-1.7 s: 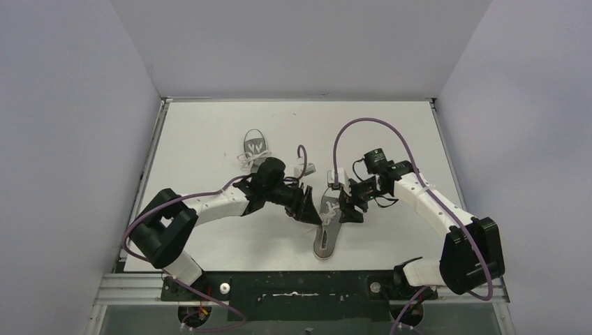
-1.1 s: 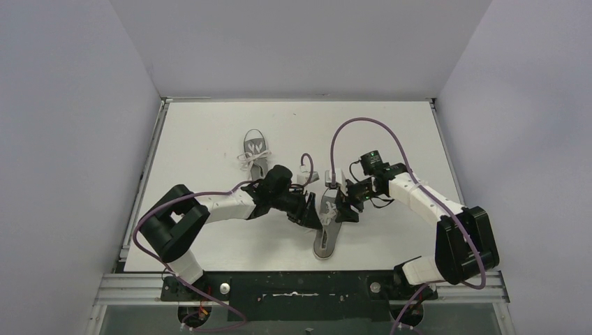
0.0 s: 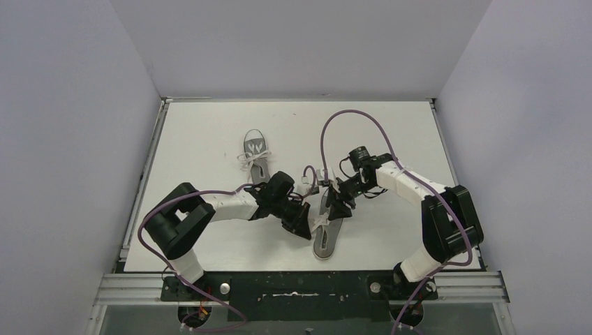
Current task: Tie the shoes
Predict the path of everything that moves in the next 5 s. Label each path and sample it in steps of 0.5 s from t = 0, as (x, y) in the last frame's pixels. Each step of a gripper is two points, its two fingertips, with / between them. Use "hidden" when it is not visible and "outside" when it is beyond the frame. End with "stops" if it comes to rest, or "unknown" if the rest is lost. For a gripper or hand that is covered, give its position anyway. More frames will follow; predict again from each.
robot's left gripper: (311, 237)/(311, 238) (310, 237)/(311, 238) (310, 238)/(311, 238) (311, 238)/(311, 238) (315, 237)/(316, 237) (299, 218)/(310, 223) (311, 206)/(322, 203) (300, 216)/(310, 218) (295, 213)/(307, 222) (296, 220)/(298, 222) (310, 222)/(314, 228)
robot's right gripper: (328, 218)/(325, 206) (325, 217)/(323, 208) (325, 218)/(322, 209) (324, 217)/(324, 215) (330, 219)/(330, 217) (332, 224)/(332, 222) stops

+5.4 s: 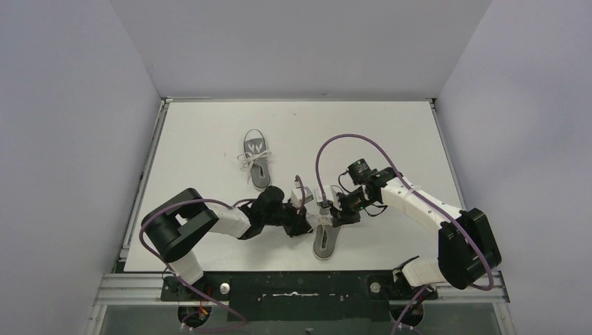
robot's left gripper: (312, 229)/(313, 230) (298, 238)/(298, 239) (286, 251)/(287, 252) (278, 257)/(279, 257) (269, 261)/(270, 261) (285, 220)/(298, 222) (310, 204)/(319, 203) (314, 212)/(319, 211) (318, 204)/(319, 204) (334, 199)/(335, 199) (329, 203)/(330, 203)

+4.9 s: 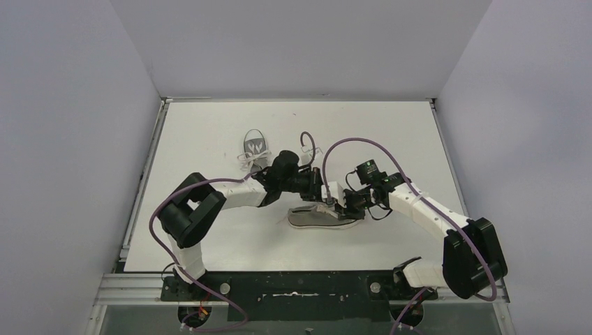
robot's left gripper: (334, 200)/(334, 200) (321, 202)/(321, 202) (320, 198)/(322, 199) (298, 184)/(309, 185) (299, 218)/(305, 219) (307, 213)/(315, 218) (314, 211)/(319, 214) (319, 211)/(320, 212) (311, 214)/(311, 214) stops
robot's right gripper: (339, 218)/(339, 216) (339, 216)/(339, 214) (339, 217)/(339, 213) (336, 208)/(348, 193) (359, 199)/(372, 202) (356, 202)/(368, 207) (356, 200)/(368, 204) (355, 200)/(367, 204) (339, 187)/(352, 183) (334, 194)/(339, 182) (328, 206)/(329, 202)

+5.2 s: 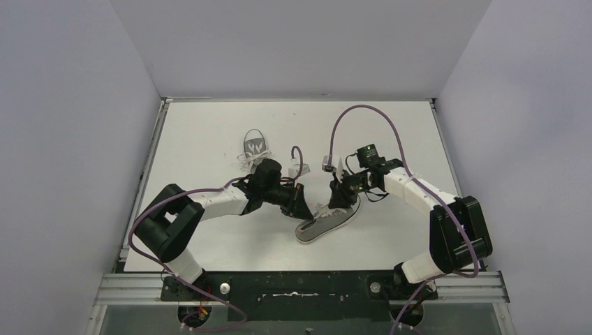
robot's left gripper: (313, 218)/(313, 218) (313, 218)/(314, 219) (308, 221)/(309, 221) (297, 219)/(297, 220) (290, 214)/(291, 214) (294, 213)/(294, 214) (296, 216)/(297, 216) (297, 217)/(297, 217) (290, 209)/(297, 214) (307, 199)/(314, 207) (316, 198)/(320, 204)
robot's right gripper: (328, 206)/(330, 201) (326, 210)/(327, 206) (328, 212)/(328, 210) (325, 216)/(326, 214) (323, 214)/(324, 212) (323, 218)/(326, 207) (328, 220)/(329, 203) (324, 218)/(324, 208) (323, 216)/(323, 214) stops

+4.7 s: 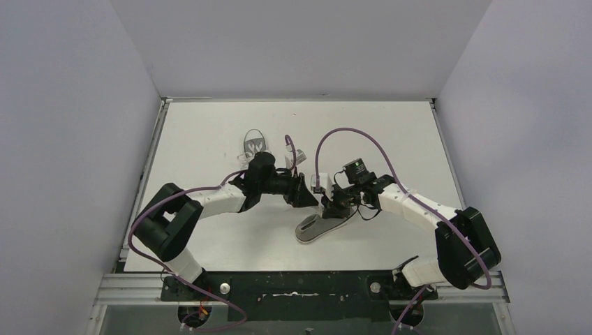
robot's left gripper: (314, 197)/(318, 202) (316, 201)/(320, 205) (315, 203)/(318, 206) (315, 206)/(316, 207) (302, 216)/(303, 216) (293, 220)/(294, 220) (288, 226)/(288, 226) (285, 205)/(295, 212) (307, 221)/(313, 226) (294, 209)/(304, 213) (286, 227)/(296, 229)
robot's right gripper: (322, 216)/(323, 214) (323, 216)/(323, 214) (323, 217)/(324, 215) (324, 217)/(324, 215) (336, 221)/(336, 219) (337, 217)/(337, 215) (335, 216)/(335, 214) (336, 215)/(341, 196) (335, 209)/(344, 194) (312, 217)/(320, 215) (313, 219)/(319, 219)

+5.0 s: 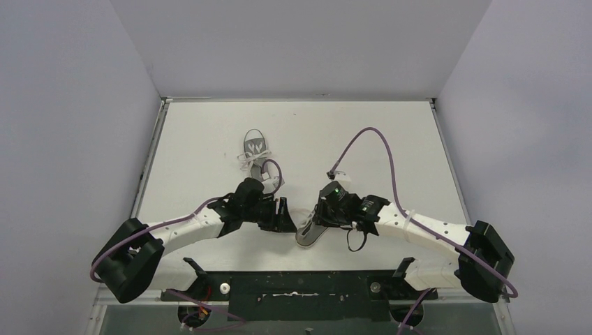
robot's right gripper: (313, 219)/(319, 219) (312, 219)/(317, 220) (312, 218)/(315, 218) (317, 231)/(319, 231) (319, 242)/(321, 242) (317, 245)/(318, 245) (311, 233)/(327, 233) (304, 201)/(322, 201) (308, 208)/(322, 208) (309, 209)/(320, 208) (314, 208)/(316, 207)

